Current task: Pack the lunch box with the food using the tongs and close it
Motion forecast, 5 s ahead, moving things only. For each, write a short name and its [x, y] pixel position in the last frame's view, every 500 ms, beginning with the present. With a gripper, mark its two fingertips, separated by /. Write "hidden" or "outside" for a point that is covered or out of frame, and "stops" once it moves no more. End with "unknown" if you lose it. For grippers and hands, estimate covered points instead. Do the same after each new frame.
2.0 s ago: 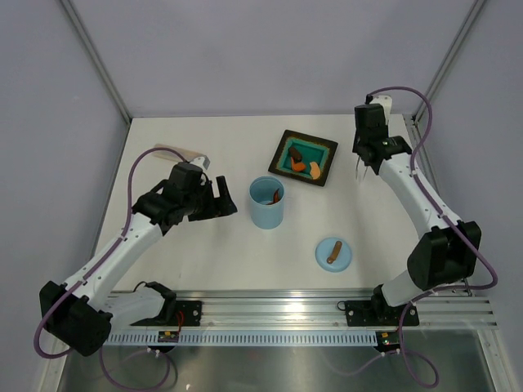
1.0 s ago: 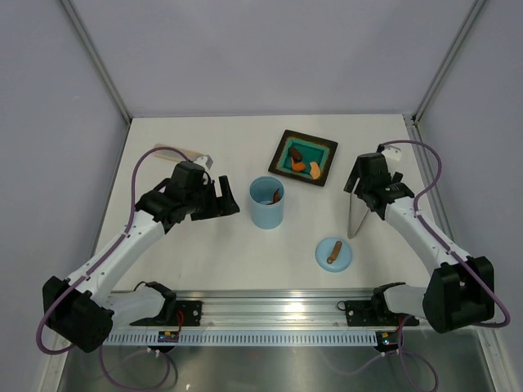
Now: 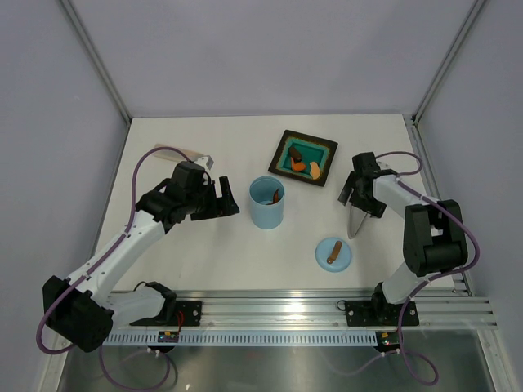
metal tongs: [360, 205] [357, 204] [356, 194] [355, 186] [354, 184] [354, 184] [354, 179] [340, 164] [320, 151] [311, 150] [306, 154]
right gripper: [341, 203]/[378, 216] [342, 200]/[372, 213] [346, 192]/[367, 199] [349, 186]/[364, 190] [348, 186]/[363, 189] [347, 186]/[363, 190] [347, 179]/[364, 186] [335, 164]/[350, 170] [315, 150]/[329, 155] [306, 148]/[319, 153] [301, 151]/[314, 156]

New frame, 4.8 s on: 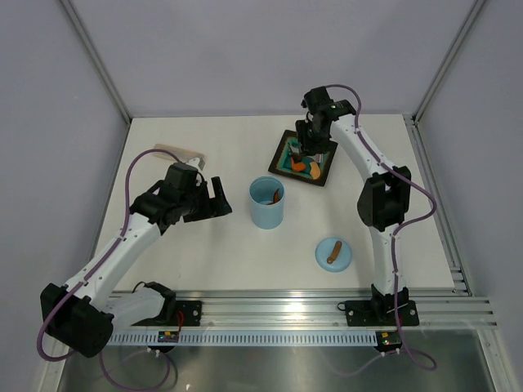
metal tongs: [306, 153] [306, 155] [310, 152] [314, 147] [308, 158] [292, 190] [293, 189] [307, 175] [326, 157] [316, 170] [310, 171]
dark brown food piece: [295, 154] [297, 154] [301, 148] [305, 139] [296, 143] [271, 179] [266, 192] [262, 202] stops
left gripper: [216, 177]/[231, 211] [216, 177]/[231, 211] [215, 177]/[231, 210] [214, 176]/[230, 210] [212, 175]/[227, 209] [209, 173]/[225, 206] stops
right gripper: [302, 150]/[315, 155] [301, 152]/[314, 157] [304, 150]/[318, 155] [309, 148]/[323, 152] [307, 162]/[319, 166] [290, 196]/[303, 195] [291, 196]/[304, 193] [305, 181]/[317, 178] [323, 162]/[335, 162] [312, 170]/[326, 174] [306, 170]/[321, 174]

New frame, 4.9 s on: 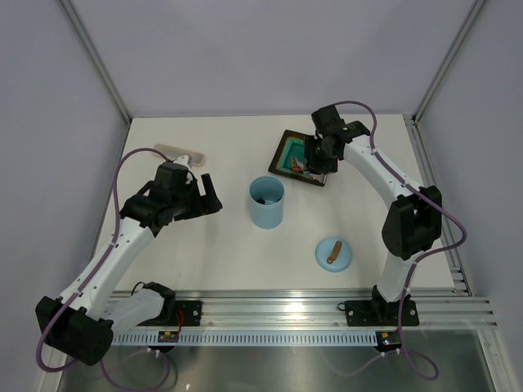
metal tongs: [310, 171] [308, 171] [307, 172] [309, 171] [307, 162] [297, 172] [297, 195] [297, 197] [298, 192] [307, 169] [324, 162]
orange chicken drumstick: [297, 166] [297, 165] [298, 165] [301, 164] [293, 150] [272, 155] [271, 183] [272, 188] [276, 198] stops
right gripper: [306, 170]/[321, 174] [303, 171]/[319, 175] [302, 170]/[317, 174] [304, 169]/[318, 172] [305, 165]/[318, 168] [299, 181]/[310, 180] [297, 202]/[310, 199] [296, 205]/[310, 201] [295, 201]/[310, 194] [305, 178]/[318, 174] [319, 165]/[332, 166]

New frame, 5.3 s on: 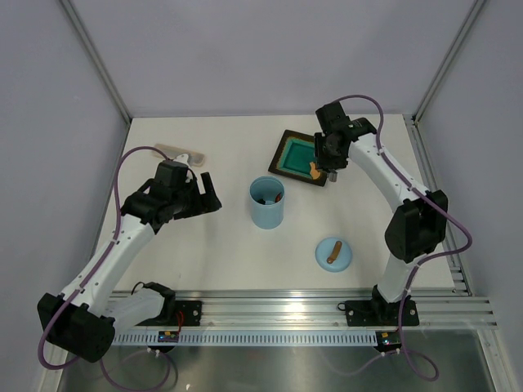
metal tongs: [325, 167] [323, 171] [323, 170] [323, 169] [323, 168] [316, 163] [302, 174] [294, 191] [293, 193] [309, 178] [352, 154]
light orange food slice: [315, 170] [315, 170] [314, 168] [314, 167] [314, 165] [303, 155] [285, 164] [274, 188] [270, 200] stops
right gripper: [317, 167]/[332, 171] [314, 169]/[329, 172] [315, 169]/[329, 172] [315, 168]/[329, 171] [316, 167]/[329, 170] [313, 165]/[325, 167] [301, 180]/[313, 178] [291, 199]/[304, 192] [289, 202]/[303, 192] [307, 186]/[320, 181] [344, 163]/[358, 165]

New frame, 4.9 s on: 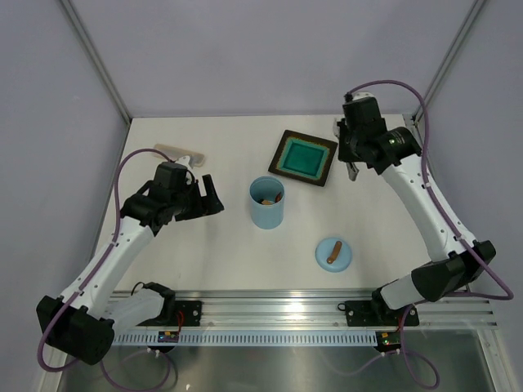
metal tongs: [346, 150] [370, 163] [361, 170] [360, 174] stops
blue lid with brown handle: [333, 254] [333, 254] [333, 254] [333, 254] [333, 254] [333, 254] [333, 254] [333, 254] [333, 254] [330, 232] [315, 173]
right gripper: [340, 158]/[354, 159] [356, 176]/[372, 181] [347, 176]/[368, 184] [345, 171]/[380, 184] [328, 211]/[365, 225] [324, 234]/[354, 247] [323, 241]/[351, 253] [324, 245]/[349, 256] [327, 248]/[344, 257] [329, 228]/[338, 233] [316, 170]/[323, 174]

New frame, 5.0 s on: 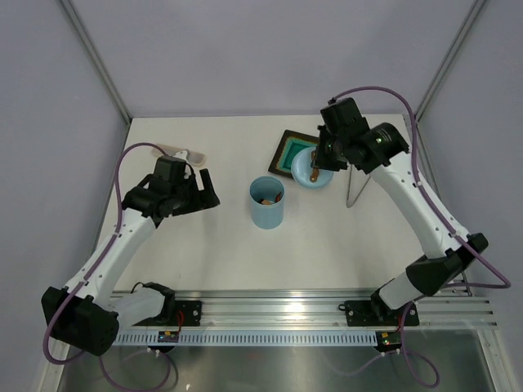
blue lid with brown handle: [312, 167] [279, 171] [268, 178] [267, 184] [267, 186] [267, 186] [267, 184] [268, 186] [268, 189] stops
right gripper: [313, 165]/[320, 168] [278, 166]/[285, 169] [266, 173]/[274, 175] [264, 178]/[272, 179] [265, 180]/[272, 181] [265, 180]/[272, 181] [264, 179]/[272, 180] [265, 180]/[272, 181] [266, 183]/[273, 184] stops

